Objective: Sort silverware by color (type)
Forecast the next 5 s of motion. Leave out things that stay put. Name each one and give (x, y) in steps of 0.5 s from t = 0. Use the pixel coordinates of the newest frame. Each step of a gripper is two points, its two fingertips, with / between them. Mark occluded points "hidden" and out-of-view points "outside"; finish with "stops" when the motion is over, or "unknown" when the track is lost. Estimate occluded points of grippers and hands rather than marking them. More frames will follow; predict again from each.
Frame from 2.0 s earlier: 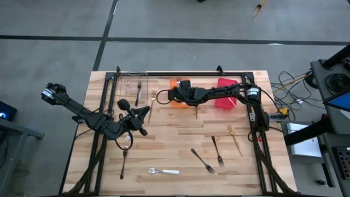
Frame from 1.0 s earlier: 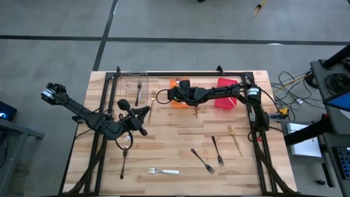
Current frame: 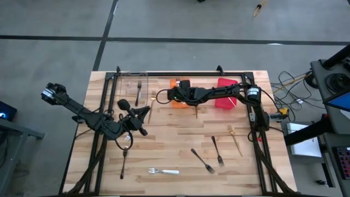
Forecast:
robot's left gripper: (149, 106)/(150, 107) (149, 106)/(150, 107) (149, 106)/(150, 107) (150, 106)/(150, 107) (150, 106)/(150, 107) (150, 106)/(150, 107) (150, 106)/(150, 107) (150, 106)/(150, 107) (153, 110)/(153, 110) (162, 108)/(162, 109) (176, 96)/(177, 96)
robot's right gripper: (178, 89)/(180, 89) (178, 89)/(179, 89) (178, 89)/(180, 89) (178, 89)/(180, 89) (177, 89)/(181, 89) (176, 89)/(181, 88) (175, 89)/(180, 88) (181, 105)/(184, 101) (191, 116)/(193, 111) (201, 108)/(202, 103) (202, 107)/(203, 103)

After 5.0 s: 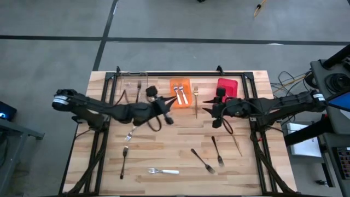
robot's left gripper: (176, 96)/(177, 96) (185, 91)/(185, 92) (184, 90)/(184, 90) (182, 83)/(183, 84) (183, 86)/(183, 87) (181, 93)/(181, 93) (180, 93)/(180, 93) (184, 86)/(184, 86) (178, 91)/(178, 91) (178, 91)/(178, 91) (181, 95)/(181, 95)

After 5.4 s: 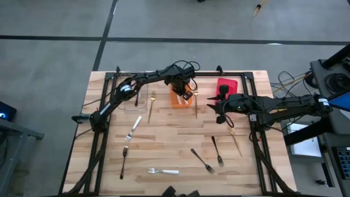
robot's left gripper: (181, 95)/(181, 95) (182, 90)/(182, 90) (181, 90)/(181, 90) (181, 93)/(181, 93) (182, 97)/(182, 97) (186, 87)/(186, 87) (186, 89)/(186, 89) (174, 106)/(174, 106) (164, 113)/(164, 113) (166, 113)/(166, 113) (170, 113)/(170, 113)
robot's right gripper: (207, 104)/(207, 99) (207, 104)/(207, 99) (207, 104)/(207, 99) (207, 104)/(207, 99) (207, 104)/(207, 99) (207, 104)/(207, 99) (206, 104)/(208, 100) (208, 105)/(210, 101) (206, 106)/(208, 102) (206, 127)/(207, 124) (218, 144)/(221, 141)

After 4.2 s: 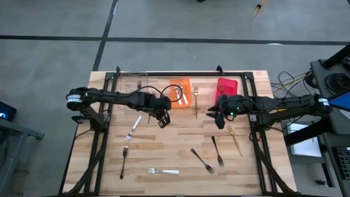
black fork: (218, 152) (218, 152) (218, 152) (218, 152) (218, 152) (217, 148) (211, 140) (206, 133) (199, 130) (196, 128) (197, 126)
robot's left gripper: (164, 113)/(164, 113) (167, 113)/(167, 113) (175, 117)/(175, 117) (177, 131)/(177, 131) (177, 135)/(177, 135) (177, 134)/(177, 134) (186, 138)/(186, 139) (184, 128)/(185, 134) (185, 127)/(186, 134) (189, 129)/(190, 135) (194, 131)/(195, 134)
robot's right gripper: (206, 114)/(207, 111) (211, 135)/(212, 133) (218, 146)/(220, 143) (216, 150)/(217, 147) (217, 151)/(218, 149) (215, 148)/(215, 147) (207, 139)/(207, 139) (205, 132)/(205, 132) (197, 131)/(197, 131) (196, 127)/(196, 127) (195, 126)/(195, 126)

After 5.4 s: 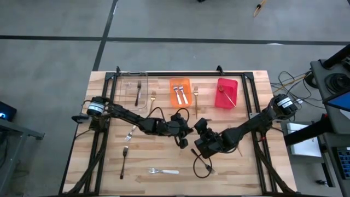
black fork: (197, 126) (197, 125) (198, 121) (199, 119) (198, 120) (198, 119) (198, 119) (193, 121) (191, 122) stops
robot's left gripper: (194, 131)/(194, 131) (194, 131)/(194, 131) (195, 127)/(195, 128) (195, 127)/(195, 127) (191, 128)/(191, 128) (180, 129)/(181, 132) (187, 127)/(186, 133) (189, 120)/(189, 128) (191, 125)/(191, 127) (192, 127)/(192, 127) (193, 125)/(193, 125)
robot's right gripper: (195, 126)/(194, 126) (195, 124)/(194, 122) (197, 121)/(196, 118) (198, 119)/(198, 116) (199, 118)/(199, 118) (202, 121)/(202, 121) (199, 119)/(199, 119) (192, 121)/(191, 121) (189, 122)/(189, 122) (188, 123)/(187, 124) (189, 120)/(187, 121)

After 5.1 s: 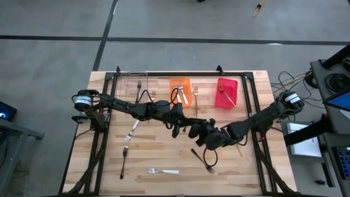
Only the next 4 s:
black fork: (188, 121) (188, 120) (188, 117) (189, 119) (185, 121) (185, 120) (184, 120) (178, 124) (177, 125)
robot's left gripper: (193, 124)/(193, 124) (195, 120)/(195, 120) (197, 117)/(197, 117) (196, 115)/(196, 115) (196, 113)/(196, 113) (196, 112)/(196, 112) (196, 110)/(196, 110) (191, 119)/(191, 119) (181, 122)/(181, 122)
robot's right gripper: (190, 118)/(188, 119) (194, 113)/(193, 112) (195, 112)/(194, 111) (196, 111)/(196, 108) (192, 125)/(192, 121) (188, 122)/(187, 118) (183, 120)/(183, 117) (187, 122)/(187, 121) (183, 124)/(183, 123)

